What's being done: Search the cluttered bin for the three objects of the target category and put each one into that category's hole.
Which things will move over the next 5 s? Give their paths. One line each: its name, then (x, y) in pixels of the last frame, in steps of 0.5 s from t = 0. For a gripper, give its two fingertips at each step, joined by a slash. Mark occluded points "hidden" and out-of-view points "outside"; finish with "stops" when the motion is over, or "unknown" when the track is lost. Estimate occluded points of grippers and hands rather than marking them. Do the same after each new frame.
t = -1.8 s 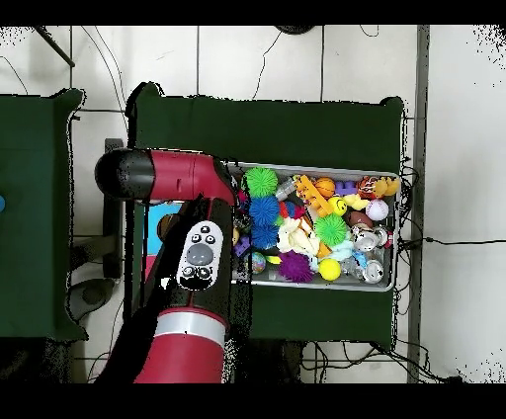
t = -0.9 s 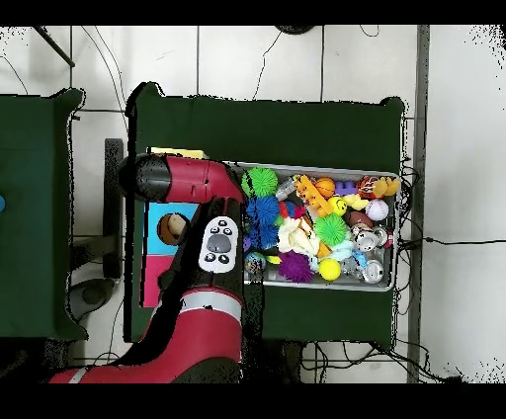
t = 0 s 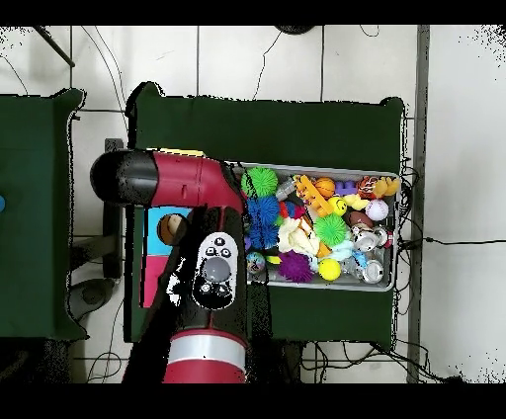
gripper: (169, 170)/(169, 170) (164, 163)/(164, 163) (167, 168)/(167, 168) (171, 176)/(171, 176) (171, 180)/(171, 180) (175, 193)/(175, 193) (177, 202)/(177, 202) (165, 198)/(165, 198) (155, 174)/(155, 174) (158, 165)/(158, 165) (158, 189)/(158, 189)

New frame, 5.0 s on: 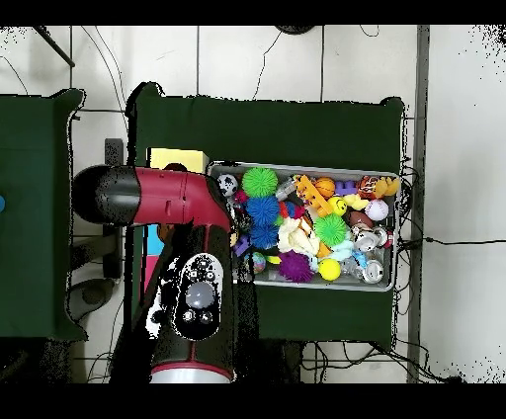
gripper: (158, 189)/(158, 189) (152, 182)/(152, 182) (151, 180)/(151, 180) (156, 182)/(156, 182) (169, 186)/(169, 186) (170, 187)/(170, 187) (171, 188)/(171, 188) (172, 191)/(172, 191) (172, 195)/(172, 195) (170, 198)/(170, 198) (170, 201)/(170, 201)

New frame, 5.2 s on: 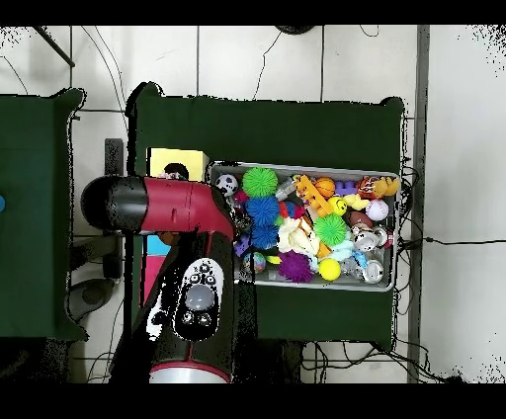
crumpled multicolored wrapper: (171, 184) (170, 183) (168, 178) (166, 169) (169, 170) (176, 175) (177, 175) (177, 175) (177, 174) (178, 174) hidden
gripper: (170, 200)/(170, 200) (165, 197)/(165, 197) (162, 187)/(162, 187) (163, 173)/(163, 173) (166, 174)/(166, 174) (186, 184)/(186, 184) stops

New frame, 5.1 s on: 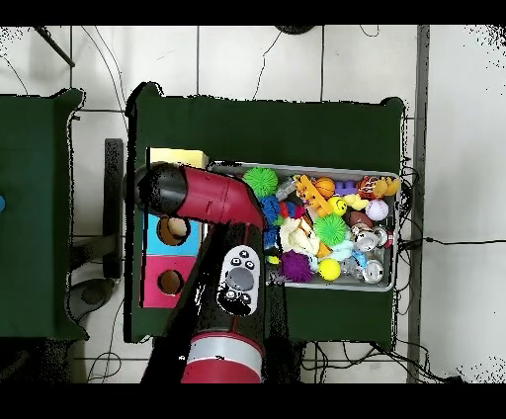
gripper: (188, 183)/(188, 183) (183, 183)/(183, 183) (171, 182)/(171, 182) (176, 181)/(176, 181) (177, 174)/(177, 174) (177, 172)/(177, 172) (169, 179)/(169, 179) (152, 171)/(152, 171) (138, 152)/(138, 152) (166, 138)/(166, 138) (231, 129)/(231, 129)

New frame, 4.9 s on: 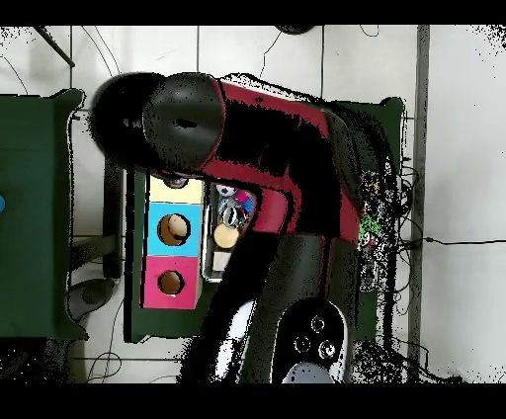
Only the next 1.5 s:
gripper: (214, 129)/(214, 129) (262, 134)/(262, 134) (294, 152)/(294, 152) (319, 162)/(319, 162)

